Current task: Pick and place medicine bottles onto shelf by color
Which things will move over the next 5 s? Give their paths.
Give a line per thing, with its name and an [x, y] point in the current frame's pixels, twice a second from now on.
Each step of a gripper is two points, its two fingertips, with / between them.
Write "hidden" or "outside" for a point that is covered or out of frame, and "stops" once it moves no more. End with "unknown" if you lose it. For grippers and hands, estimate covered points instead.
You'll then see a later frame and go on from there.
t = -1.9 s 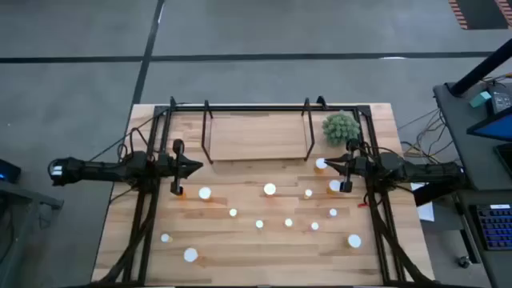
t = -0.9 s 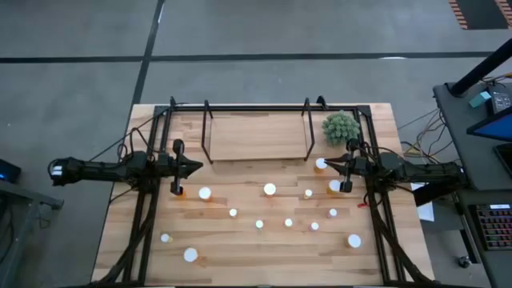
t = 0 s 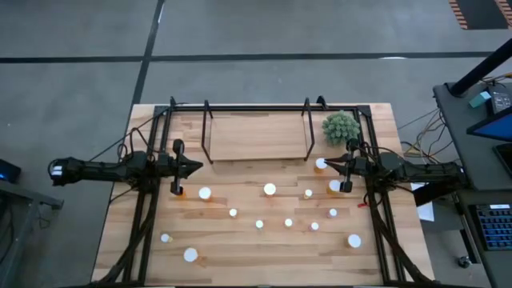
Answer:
robot's left gripper: [205, 166]/[205, 166] [205, 167]/[205, 167] [205, 166]/[205, 166] [205, 166]/[205, 166] [196, 159]/[196, 159] [187, 154]/[187, 154] stops
robot's right gripper: [321, 164]/[321, 164] [321, 164]/[321, 164] [321, 164]/[321, 164] [321, 164]/[321, 164] [322, 162]/[322, 161] [328, 153]/[328, 153] [331, 154]/[331, 154] [328, 152]/[328, 152] [315, 155]/[315, 154] [305, 174]/[305, 173] [299, 189]/[299, 188]

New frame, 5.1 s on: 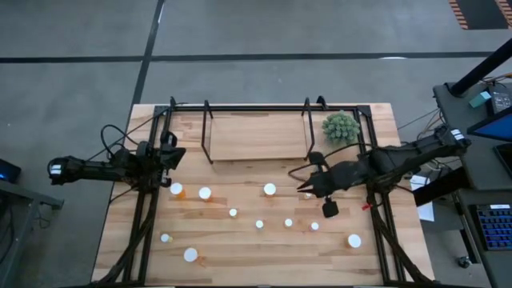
robot's right gripper: [297, 193]/[297, 192] [294, 209]/[294, 208] [287, 213]/[287, 213] [275, 212]/[274, 211] [268, 209]/[267, 203] [269, 207]/[267, 199] [271, 204]/[270, 195] [269, 200]/[269, 190] [269, 197]/[269, 197] [263, 192]/[263, 187] [263, 200]/[264, 181]

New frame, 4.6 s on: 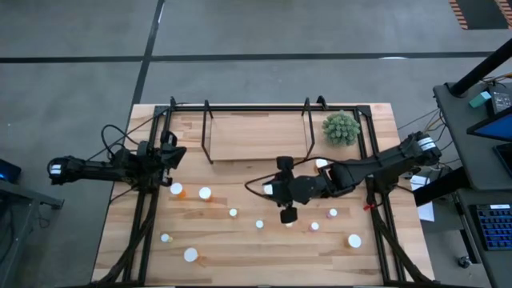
large orange medicine bottle with white cap: [270, 190] [270, 190] [270, 190] [270, 190] [270, 190] [270, 190] [270, 190] [270, 190] [270, 190] [255, 170] [254, 126]
robot's right gripper: [263, 193]/[263, 184] [264, 202]/[265, 183] [273, 212]/[272, 193] [273, 211]/[273, 192] [271, 203]/[272, 185] [272, 205]/[273, 188] [269, 197]/[270, 180] [268, 197]/[269, 182] [267, 194]/[268, 184] [253, 169]/[254, 158] [251, 126]/[254, 117]

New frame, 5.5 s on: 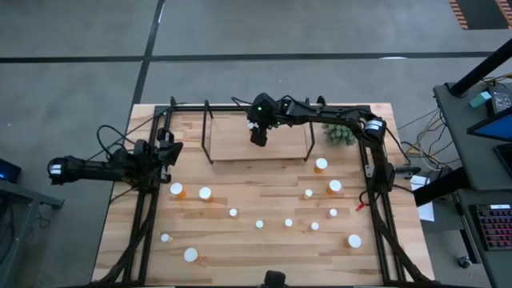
robot's left gripper: [188, 146]/[188, 146] [188, 146]/[188, 146] [185, 148]/[185, 148] [201, 149]/[201, 149] [221, 171]/[221, 171] [233, 192]/[233, 192] [222, 236]/[222, 236] [208, 226]/[208, 226] [213, 211]/[213, 211] [234, 212]/[236, 223] [235, 207]/[237, 218]
robot's right gripper: [251, 129]/[254, 120] [251, 129]/[255, 117] [261, 141]/[264, 126] [286, 157]/[287, 145] [299, 158]/[300, 146] [303, 157]/[305, 145] stops

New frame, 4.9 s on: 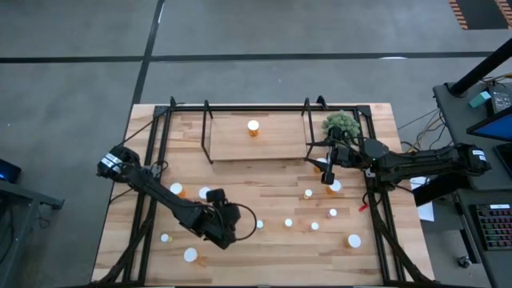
robot's left gripper: [235, 208]/[238, 219] [233, 208]/[236, 219] [234, 212]/[235, 218] [240, 182]/[242, 186] [234, 150]/[238, 153] [232, 148]/[235, 152] [231, 147]/[234, 150] [226, 146]/[230, 149] stops

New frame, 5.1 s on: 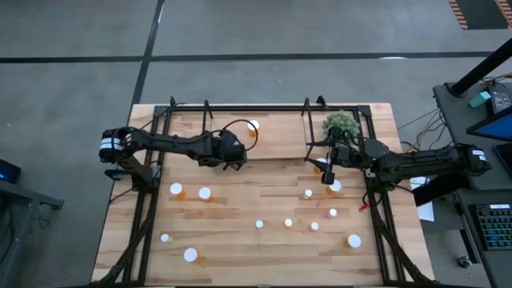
robot's left gripper: [225, 143]/[230, 148] [232, 142]/[237, 147] [239, 153]/[239, 153] [229, 150]/[229, 150] [230, 150]/[230, 150] [230, 150]/[230, 150] [228, 149]/[228, 149] stops

